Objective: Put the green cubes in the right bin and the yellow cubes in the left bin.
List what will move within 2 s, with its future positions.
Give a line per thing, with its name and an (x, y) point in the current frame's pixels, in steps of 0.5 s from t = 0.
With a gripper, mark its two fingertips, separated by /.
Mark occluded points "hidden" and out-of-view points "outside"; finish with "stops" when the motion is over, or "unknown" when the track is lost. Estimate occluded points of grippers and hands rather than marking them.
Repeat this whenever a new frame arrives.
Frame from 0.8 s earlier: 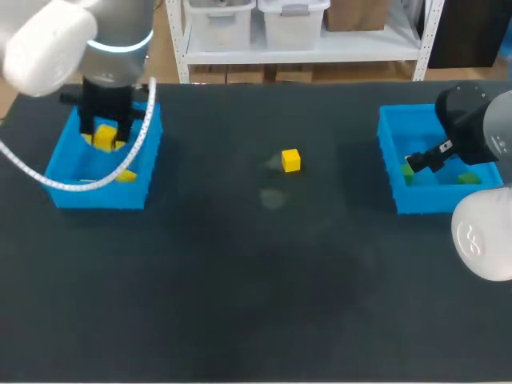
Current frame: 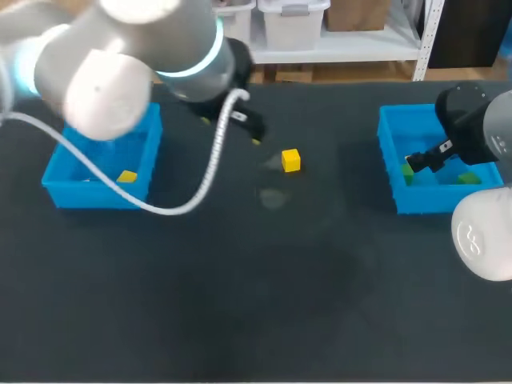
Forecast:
robot's left gripper: (208, 119)/(250, 137) (267, 136)/(294, 163) (278, 141)/(294, 170) (281, 145)/(296, 174) (281, 148)/(288, 158)

